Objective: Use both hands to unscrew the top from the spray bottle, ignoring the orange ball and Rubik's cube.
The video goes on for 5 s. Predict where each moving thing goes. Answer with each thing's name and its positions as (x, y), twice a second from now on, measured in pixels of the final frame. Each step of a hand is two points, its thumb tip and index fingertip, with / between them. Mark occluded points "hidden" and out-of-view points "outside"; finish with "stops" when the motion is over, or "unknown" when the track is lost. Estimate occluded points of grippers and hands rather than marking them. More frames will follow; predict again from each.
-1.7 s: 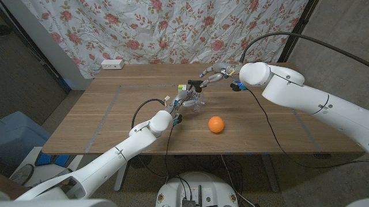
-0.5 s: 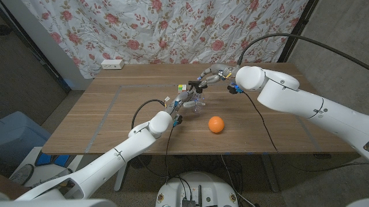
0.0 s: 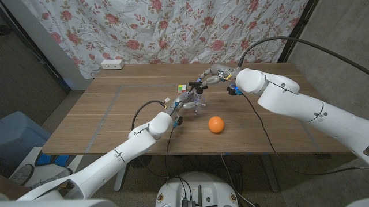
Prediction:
right hand: (201, 87)/(197, 81) (201, 87)/(196, 82) (201, 87)/(195, 82) (202, 85)/(195, 82) (203, 83)/(195, 81) (203, 82)/(196, 78) (202, 80)/(198, 75) (201, 76)/(200, 73) (200, 74)/(203, 71) (199, 75)/(206, 71) (197, 75)/(207, 72)

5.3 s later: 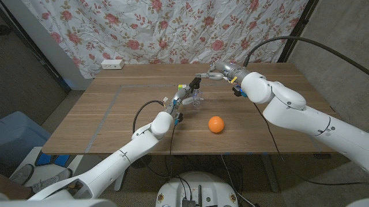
right hand: (195, 75)/(208, 72) (193, 75)/(206, 73) (191, 76)/(205, 73) (190, 76)/(204, 73) (189, 78)/(203, 74) (192, 82)/(203, 76) (195, 86)/(202, 78) (197, 88)/(201, 80) (199, 88)/(199, 80) (200, 87)/(197, 80) (201, 86)/(197, 80)

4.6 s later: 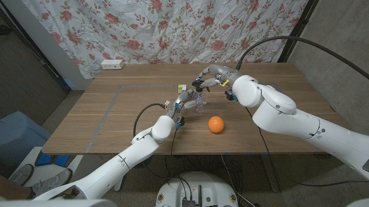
black spray top: (199, 85) (200, 84) (201, 84) (201, 83) (200, 82) (200, 81) stops
right hand: (200, 87)/(197, 80) (202, 85)/(197, 80) (203, 84)/(197, 80) (204, 83)/(197, 80) (204, 80)/(199, 78) (204, 77)/(201, 72) (202, 74)/(204, 69) (201, 72)/(207, 67) (199, 70)/(209, 67) (196, 70)/(209, 67) (193, 71)/(208, 67)

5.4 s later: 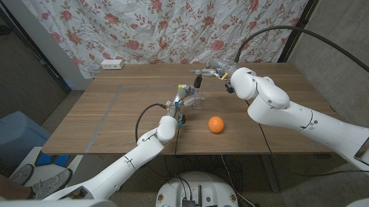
right hand: (190, 72)/(206, 67) (189, 74)/(204, 68) (190, 77)/(203, 69) (193, 79)/(201, 70) (194, 79)/(201, 70) (195, 80)/(200, 71) (198, 80)/(199, 73) (200, 80)/(198, 73) (201, 80)/(197, 74) stops

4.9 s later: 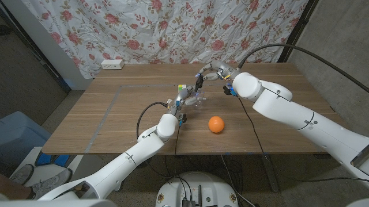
right hand: (202, 79)/(196, 76) (202, 78)/(195, 74) (204, 76)/(197, 71) (204, 73)/(200, 68) (203, 71)/(204, 67) (200, 71)/(205, 68) (196, 72)/(206, 69) (192, 73)/(206, 70) (189, 75)/(203, 71) (189, 79)/(201, 73) (191, 82)/(200, 74)

